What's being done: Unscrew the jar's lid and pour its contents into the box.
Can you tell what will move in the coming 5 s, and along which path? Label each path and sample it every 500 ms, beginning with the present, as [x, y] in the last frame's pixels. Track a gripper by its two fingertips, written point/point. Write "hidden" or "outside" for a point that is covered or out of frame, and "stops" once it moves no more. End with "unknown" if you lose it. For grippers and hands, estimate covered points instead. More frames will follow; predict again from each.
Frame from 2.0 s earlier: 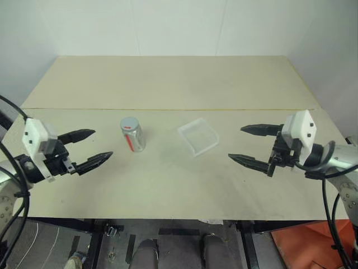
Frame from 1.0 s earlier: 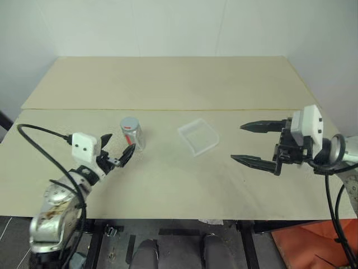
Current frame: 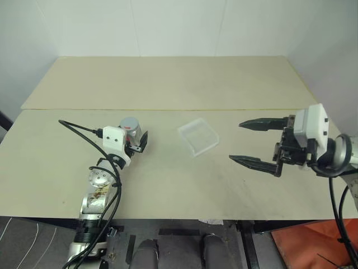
silver jar with red stripe: [134, 137] [138, 134] [149, 125] [174, 125] [180, 127] [177, 127] [169, 129] [165, 128] [168, 128] [168, 127] [162, 129]
grey lid with red mark: [129, 124] [135, 122] [147, 112] [173, 109] [180, 110] [176, 111] [167, 112] [162, 112] [166, 112] [166, 111] [159, 113]
left gripper: [125, 127]/[148, 131] [131, 124]/[150, 126] [144, 115]/[160, 120] [178, 113]/[185, 127] [185, 114]/[190, 130] [181, 115]/[187, 131] [174, 116]/[179, 133] [170, 115]/[176, 131] [173, 115]/[179, 131] [173, 115]/[178, 131] [167, 117]/[172, 133]
right gripper: [238, 126]/[229, 156] [240, 124]/[229, 156] [228, 113]/[215, 143] [192, 90]/[176, 116] [178, 97]/[164, 117] [179, 100]/[169, 119] [188, 99]/[182, 124] [194, 94]/[186, 123] [180, 96]/[169, 122] [173, 98]/[160, 123] [201, 91]/[187, 114]

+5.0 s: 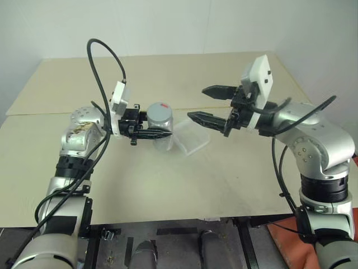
silver jar with red stripe: [162, 129] [171, 127] [171, 127] [168, 128] [164, 129] [166, 130] [166, 130] [164, 133] [148, 111] [152, 104] [166, 99]
grey lid with red mark: [159, 113] [170, 110] [169, 110] [166, 112] [162, 113] [164, 113] [164, 113] [173, 82] [240, 131] [240, 148] [239, 154]
left gripper: [167, 117]/[172, 133] [177, 115]/[182, 131] [177, 115]/[182, 131] [173, 116]/[178, 132] [169, 117]/[175, 133] [170, 117]/[176, 133] [171, 118]/[177, 133] [169, 122]/[175, 139] [152, 101]/[161, 113] [149, 98]/[163, 106] [166, 93]/[177, 101]
right gripper: [201, 91]/[187, 114] [168, 92]/[153, 118] [167, 94]/[152, 118] [173, 99]/[159, 125] [180, 105]/[167, 132] [171, 102]/[159, 125] [162, 102]/[152, 120] [171, 73]/[159, 87] [242, 124]/[228, 131] [241, 139]/[223, 147] [240, 130]/[221, 140]

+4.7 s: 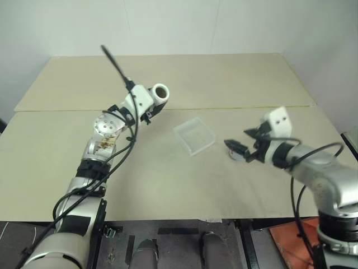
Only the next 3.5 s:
silver jar with red stripe: [157, 100] [173, 98] [189, 96] [176, 95] [153, 111] [151, 126] stops
left gripper: [153, 92]/[167, 101] [174, 94]/[184, 101] [195, 95]/[202, 100] [179, 91]/[187, 97] [148, 103]/[163, 111] [143, 119]/[161, 127] [128, 123]/[144, 140] [110, 122]/[120, 146]
right gripper: [243, 131]/[224, 141] [238, 129]/[219, 140] [232, 126]/[215, 140] [231, 124]/[215, 139] [234, 122]/[219, 140] [237, 124]/[223, 145] [239, 126]/[225, 147] [244, 126]/[229, 147]

